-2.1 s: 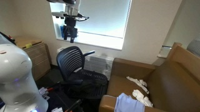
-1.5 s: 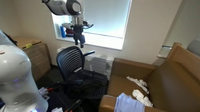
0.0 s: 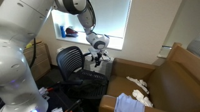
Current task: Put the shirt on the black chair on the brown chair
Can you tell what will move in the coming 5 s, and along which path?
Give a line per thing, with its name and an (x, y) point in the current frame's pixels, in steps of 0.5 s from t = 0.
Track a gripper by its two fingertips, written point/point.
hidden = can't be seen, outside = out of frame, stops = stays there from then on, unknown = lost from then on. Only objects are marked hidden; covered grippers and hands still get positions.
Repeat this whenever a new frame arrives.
gripper: (95, 67)/(92, 62) (99, 67)/(95, 62) (91, 72)/(87, 67) (90, 79)/(85, 75) (89, 80)/(86, 77) (85, 84)/(83, 81) (86, 85)/(85, 82) (87, 85)/(87, 84) (92, 86)/(92, 84) (95, 88)/(98, 85) (95, 88)/(97, 86)

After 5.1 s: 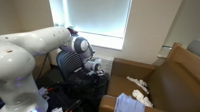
dark green shirt: (88, 84) (90, 85) (92, 87) (93, 88) (93, 92) (92, 96) (92, 101) (96, 103) (105, 98) (107, 94) (119, 80)
gripper: (96, 88)/(97, 86) (98, 87)/(98, 87) (103, 82)/(103, 82) (99, 80)/(99, 80) (96, 80)/(96, 80) (102, 81)/(102, 81) (99, 98)/(99, 98) (101, 93)/(101, 93) (111, 71)/(111, 71) (114, 65)/(114, 65) (129, 41)/(129, 41)

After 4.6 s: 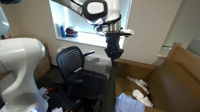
dark green shirt: (108, 93) (122, 77) (129, 69) (139, 55) (147, 56) (154, 60) (160, 64) (156, 62) (153, 62) (152, 68) (147, 74)
gripper: (115, 65)/(115, 65) (134, 30)/(134, 30) (151, 2)/(152, 2) outside outside (195, 5)/(195, 5) (197, 5)/(198, 5) outside (172, 8)/(172, 8) (174, 14)/(174, 14) (155, 18)/(155, 18)

